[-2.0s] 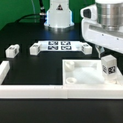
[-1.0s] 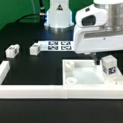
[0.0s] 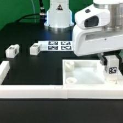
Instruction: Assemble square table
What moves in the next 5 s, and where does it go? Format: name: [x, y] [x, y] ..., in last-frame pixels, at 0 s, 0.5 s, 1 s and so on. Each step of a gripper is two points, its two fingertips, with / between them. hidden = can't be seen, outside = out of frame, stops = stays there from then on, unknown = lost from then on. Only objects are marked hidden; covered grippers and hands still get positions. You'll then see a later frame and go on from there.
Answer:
gripper: [107, 64]/[117, 62] [106, 63]/[117, 63] [107, 62]/[117, 65] [104, 61]/[120, 67] [100, 62]/outside [99, 65]/outside [101, 66]/outside [101, 65]/[122, 61] [104, 66]/[121, 62] [106, 65]/[116, 63] [106, 65]/[117, 65]

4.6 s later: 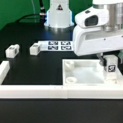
gripper: [106, 65]/[116, 63] [106, 65]/[117, 66] [106, 65]/[115, 67] [103, 63]/[122, 69] [103, 64]/outside [102, 66]/outside [103, 68]/[122, 62] [108, 67]/[116, 64] [107, 66]/[117, 65] [106, 65]/[116, 66] [106, 65]/[115, 67]

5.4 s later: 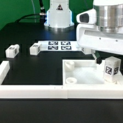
gripper: [101, 64]/[122, 68] [100, 66]/outside [103, 68]/outside [106, 68]/[120, 63] [109, 67]/[117, 64] [107, 66]/[117, 66] [106, 66]/[117, 67] [107, 65]/[116, 68] [101, 64]/outside [100, 66]/outside [102, 68]/[122, 64]

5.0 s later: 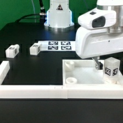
gripper: [102, 68]/[122, 64] [106, 68]/[118, 65] [107, 68]/[116, 66] [106, 66]/[117, 67] [106, 66]/[115, 68] [103, 65]/[119, 69] [102, 66]/outside [103, 68]/outside [103, 70]/[121, 64] [108, 68]/[116, 66] [106, 67]/[117, 67]

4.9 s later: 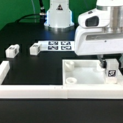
white table leg with tags: [111, 71] [111, 71] [111, 71] [112, 71] [112, 71] [112, 71] [112, 71] [112, 72] [110, 72] [105, 71] [104, 71]
white square tabletop: [91, 74] [91, 74] [91, 74] [91, 74] [91, 74] [91, 74] [91, 74] [91, 74] [89, 73] [86, 72] [85, 72]
gripper: [106, 67]/[117, 67] [106, 66]/[117, 68] [107, 66]/[117, 68] [104, 64]/outside [104, 67]/outside [104, 69]/outside [106, 69]/[119, 65] [107, 68]/[117, 66] [107, 66]/[117, 67] [101, 65]/[111, 68] [95, 64]/[114, 69]

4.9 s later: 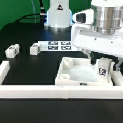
gripper: [97, 65]/[112, 69] [95, 62]/[119, 66] [96, 58]/[120, 60] [96, 59]/[120, 61] [96, 59]/[120, 61] [97, 57]/[120, 58] [100, 55]/[122, 55] [98, 51]/[119, 50] [90, 46]/[108, 45] [87, 45]/[104, 44] [84, 44]/[100, 42]

